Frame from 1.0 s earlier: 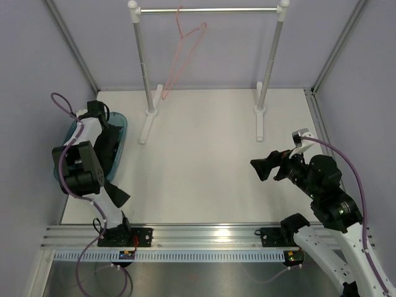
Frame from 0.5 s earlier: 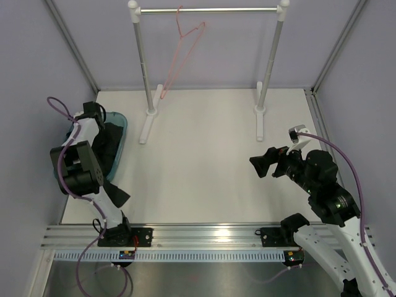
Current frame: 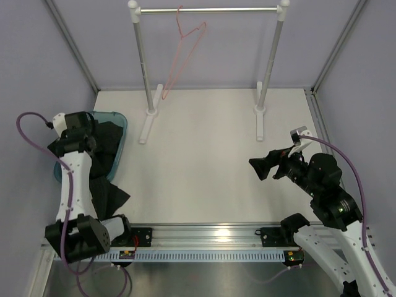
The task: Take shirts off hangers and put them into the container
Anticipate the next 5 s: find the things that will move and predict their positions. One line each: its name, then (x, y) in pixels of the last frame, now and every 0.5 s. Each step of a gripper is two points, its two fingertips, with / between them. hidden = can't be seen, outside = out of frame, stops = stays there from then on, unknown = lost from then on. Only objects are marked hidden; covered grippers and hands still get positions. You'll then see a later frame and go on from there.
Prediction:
dark shirt: (103, 161) (102, 160) (102, 160) (105, 159) (104, 152) (106, 149) (107, 148) (106, 147) (106, 148) (105, 147) (104, 141)
robot's left gripper: (71, 161)/(89, 145) (84, 185)/(101, 168) (91, 191)/(106, 174) (96, 180)/(98, 178) (84, 142)/(85, 140) (95, 135)/(96, 134) (92, 145)/(107, 133) (82, 149)/(99, 133) (95, 174)/(110, 160) (100, 162)/(101, 160) (80, 129)/(81, 129)

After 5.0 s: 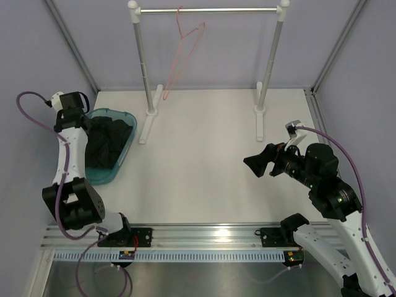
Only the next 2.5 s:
robot's left gripper: (81, 130)/(82, 129) (99, 150)/(103, 147) (75, 136)/(93, 121) (63, 143)/(87, 126) (84, 173)/(108, 160) (86, 178)/(110, 165)
robot's right gripper: (245, 159)/(263, 153) (248, 159)/(266, 154) (250, 160)/(268, 155) (266, 149)/(288, 142) (291, 144)/(318, 142) (290, 143)/(316, 142)

